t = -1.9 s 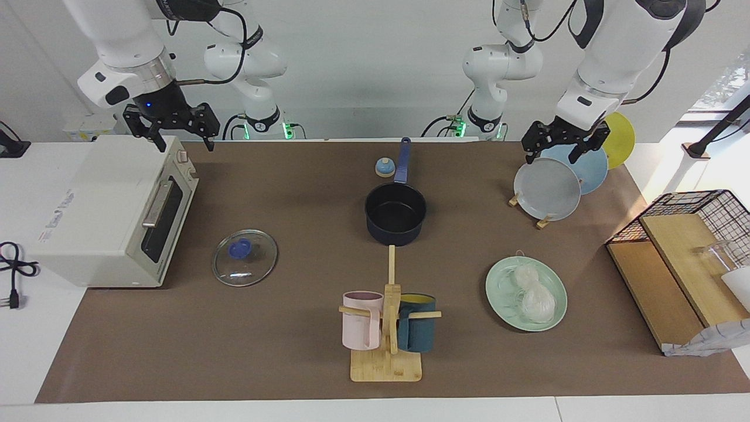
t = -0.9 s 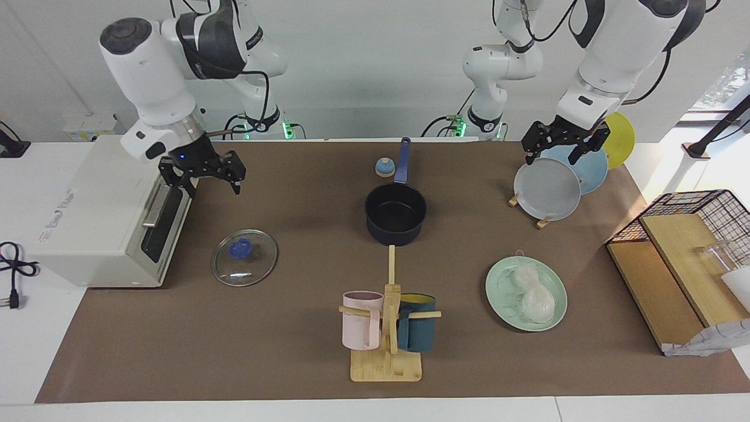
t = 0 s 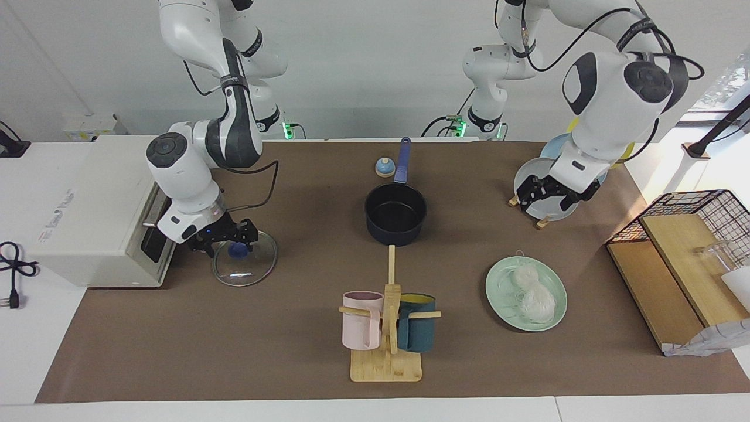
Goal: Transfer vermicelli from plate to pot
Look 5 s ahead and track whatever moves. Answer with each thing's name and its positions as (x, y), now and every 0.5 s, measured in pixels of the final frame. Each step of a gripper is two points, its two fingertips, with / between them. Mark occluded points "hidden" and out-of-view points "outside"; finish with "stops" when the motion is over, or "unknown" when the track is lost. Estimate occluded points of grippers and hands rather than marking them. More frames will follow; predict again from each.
white vermicelli bundle: (533, 293) (533, 293) (533, 293) (533, 293) (532, 291) (529, 238) (459, 177) (400, 190) (393, 208) (396, 214) (396, 215)
glass lid with blue knob: (245, 257) (245, 257) (245, 257) (245, 257) (241, 254) (241, 254) (246, 244) (257, 231) (278, 221) (287, 218) (306, 212)
robot's left gripper: (525, 214)/(562, 213) (523, 266)/(558, 263) (519, 292)/(552, 289) (522, 294)/(552, 292) (528, 292)/(538, 291) (524, 236)/(533, 235) (455, 174)/(465, 174) (394, 184)/(402, 183) (386, 210)/(394, 210) (389, 215)/(406, 215) (441, 202)/(475, 199)
robot's right gripper: (214, 255)/(249, 250) (221, 257)/(255, 250) (224, 256)/(257, 248) (229, 256)/(254, 250) (233, 256)/(251, 251) (232, 254)/(249, 250) (238, 246)/(255, 241) (247, 232)/(264, 227) (268, 222)/(284, 218) (278, 219)/(294, 216) (301, 211)/(318, 210)

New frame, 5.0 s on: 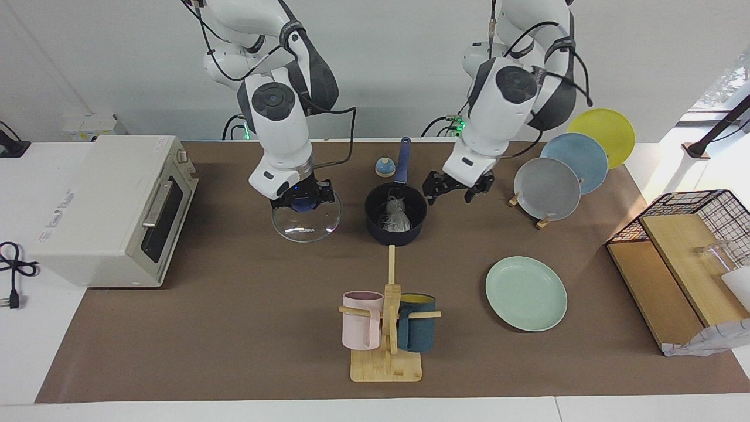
glass lid with blue knob: (306, 212) (365, 187) (389, 189) (397, 196) (397, 201) stops
robot's left gripper: (441, 202)/(475, 199) (521, 175)/(558, 175) (529, 160)/(567, 160) (535, 153)/(574, 151) (546, 154)/(585, 150) (551, 154)/(590, 150) (540, 154)/(578, 151) stops
robot's right gripper: (301, 211)/(318, 210) (358, 187)/(374, 188) (389, 187)/(404, 189) (390, 195)/(405, 197) (389, 199)/(403, 201) (390, 201)/(404, 202) (388, 202)/(403, 204) stops

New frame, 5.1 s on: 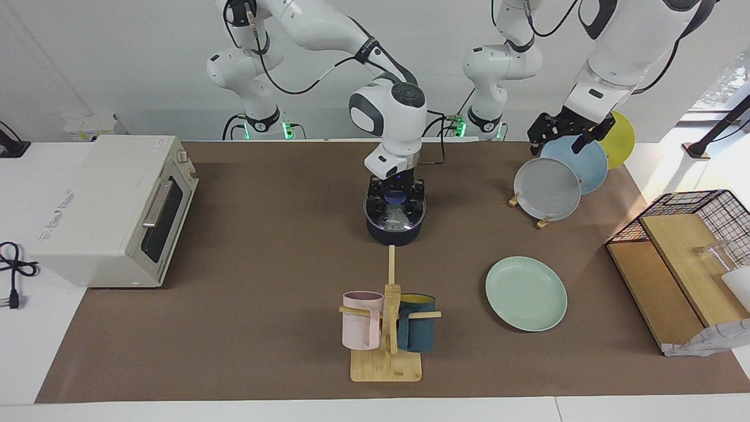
robot's right gripper: (386, 208)/(401, 209) (376, 206)/(405, 209) (345, 208)/(380, 213) (246, 193)/(287, 195) (171, 146)/(215, 145) (161, 148)/(204, 148) (160, 149)/(203, 149) (156, 148)/(199, 149) (163, 149)/(206, 147) stops

